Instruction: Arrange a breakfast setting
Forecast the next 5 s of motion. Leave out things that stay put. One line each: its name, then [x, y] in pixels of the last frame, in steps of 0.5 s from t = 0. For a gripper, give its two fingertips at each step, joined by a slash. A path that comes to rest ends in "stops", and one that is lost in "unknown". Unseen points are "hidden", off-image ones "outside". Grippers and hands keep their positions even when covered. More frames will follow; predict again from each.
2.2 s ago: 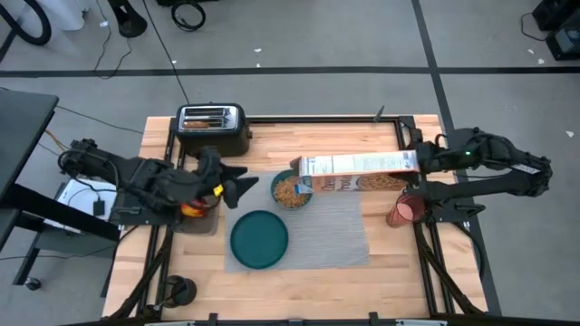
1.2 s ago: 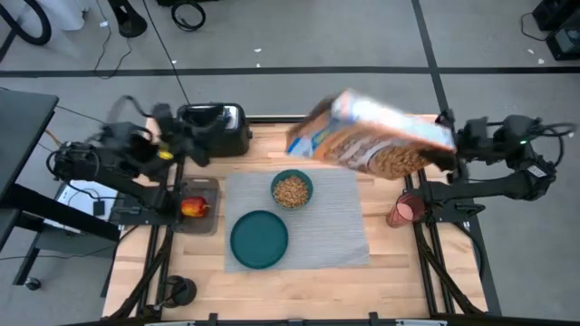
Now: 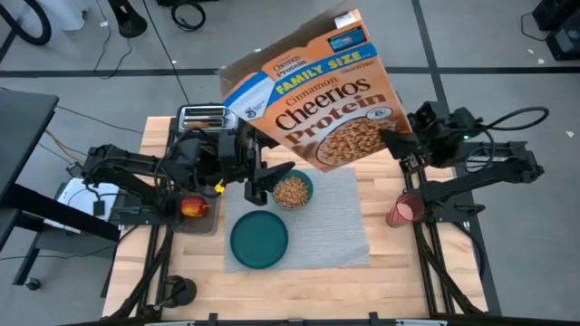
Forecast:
orange Cheerios cereal box: [315, 94] [312, 91] [310, 88] [304, 89] [289, 106] [284, 103] [259, 115] [265, 125] [271, 135] [294, 138] [298, 133]
robot's left gripper: [293, 136]/[294, 163] [290, 122]/[295, 147] [290, 111]/[296, 136] [294, 117]/[296, 137] [289, 108]/[292, 136] [286, 113]/[288, 131] [262, 123]/[263, 141] [261, 135]/[262, 152] [265, 137]/[267, 154] [284, 143]/[286, 160] [285, 132]/[290, 152]
robot's right gripper: [380, 127]/[371, 108] [367, 126]/[360, 108] [370, 130]/[361, 112] [364, 127]/[356, 109] [348, 133]/[342, 116] [343, 136]/[336, 116] [340, 148]/[335, 116] [336, 145]/[327, 114] [324, 150]/[316, 120] [315, 151]/[309, 124] [311, 145]/[308, 132]

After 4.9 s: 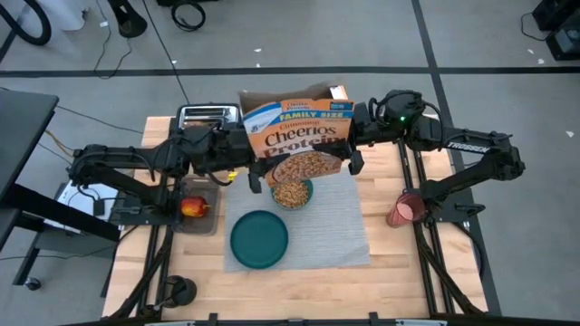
orange Cheerios cereal box: [298, 134] [298, 131] [316, 122] [333, 107] [338, 91] [341, 79] [357, 84] [368, 89] [369, 90] [375, 96] [381, 103]
robot's left gripper: [286, 134]/[290, 152] [278, 125]/[285, 148] [276, 129]/[282, 151] [251, 146]/[253, 169] [240, 152]/[239, 174] [240, 164]/[236, 183] [242, 165]/[239, 186] [242, 166]/[239, 189] [239, 181]/[234, 204] [237, 188]/[230, 211] [237, 188]/[229, 210]
robot's right gripper: [311, 146]/[308, 132] [311, 142]/[309, 129] [322, 134]/[319, 121] [337, 118]/[335, 105] [340, 102]/[343, 92] [343, 91]/[351, 84] [361, 96]/[369, 89] [370, 102]/[377, 96] [367, 104]/[375, 98] [370, 105]/[379, 100] [379, 114]/[388, 111]

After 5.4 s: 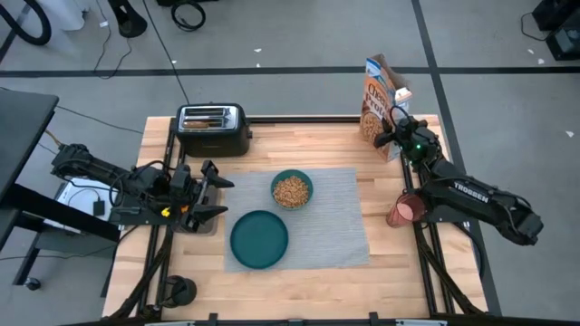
robot's left gripper: [235, 186]/[227, 209] [235, 186]/[227, 209] [232, 184]/[223, 205] [230, 154]/[227, 175] [261, 134]/[266, 155] [270, 111]/[278, 130] [259, 144]/[266, 166] [254, 202]/[258, 224] [238, 202]/[249, 218] [231, 206]/[244, 217] [227, 203]/[241, 213]
robot's right gripper: [383, 118]/[393, 115] [380, 123]/[398, 118] [390, 131]/[408, 125] [401, 139]/[418, 132] [410, 129]/[423, 120] [408, 108]/[413, 97] [360, 111]/[359, 96] [319, 205]/[317, 181] [316, 202]/[318, 181] [295, 164]/[300, 148] [296, 173]/[298, 159]

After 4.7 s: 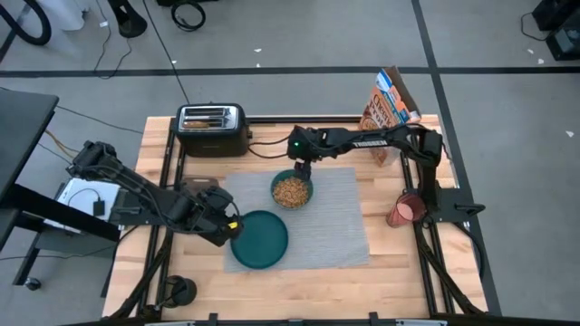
teal bowl of cereal: [292, 189] [290, 200] [290, 205] [291, 206] [292, 209] [292, 209] [291, 206] stops
robot's left gripper: [228, 206]/[241, 217] [229, 193]/[243, 203] [233, 181]/[248, 190] [233, 183]/[248, 192] [232, 183]/[247, 193] [229, 182]/[243, 192] [228, 181]/[243, 191] [231, 181]/[245, 191] [238, 183]/[251, 193] stops
robot's right gripper: [296, 165]/[300, 151] [298, 181]/[300, 168] [327, 194]/[328, 179] [345, 222]/[345, 208] [328, 215]/[328, 199] [341, 224]/[343, 209] [350, 217]/[351, 203] [322, 204]/[327, 190] [305, 199]/[313, 189] [307, 201]/[314, 192] [298, 173]/[304, 163]

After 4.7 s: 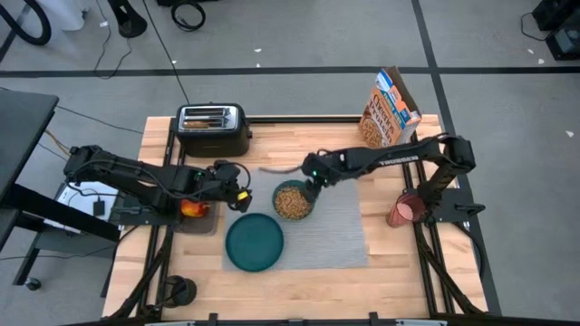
robot's left gripper: [238, 181]/[251, 191] [238, 186]/[251, 196] [235, 184]/[248, 193] [236, 186]/[248, 198] [236, 184]/[246, 198] [232, 207]/[234, 225] [213, 212]/[219, 229] [189, 202]/[194, 220] [189, 190]/[193, 207] [197, 193]/[197, 203] [194, 192]/[194, 212]
robot's right gripper: [306, 185]/[313, 176] [299, 183]/[304, 173] [313, 188]/[317, 177] [342, 230]/[342, 217] [344, 231]/[344, 218] [352, 233]/[350, 220] [353, 226]/[351, 214] [345, 219]/[344, 205] [340, 216]/[341, 197] stops

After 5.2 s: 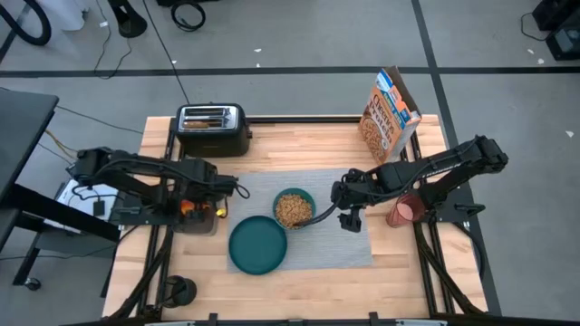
red apple: [193, 206] [193, 206] [193, 206] [210, 196] [229, 185] [245, 176] [248, 176] [252, 175] stops
robot's left gripper: [195, 193]/[195, 214] [199, 196]/[199, 216] [198, 197]/[199, 217] [194, 197]/[195, 215] [218, 179]/[226, 196] [243, 168]/[255, 181] [248, 170]/[261, 180] [247, 167]/[262, 173] [250, 170]/[266, 177] stops

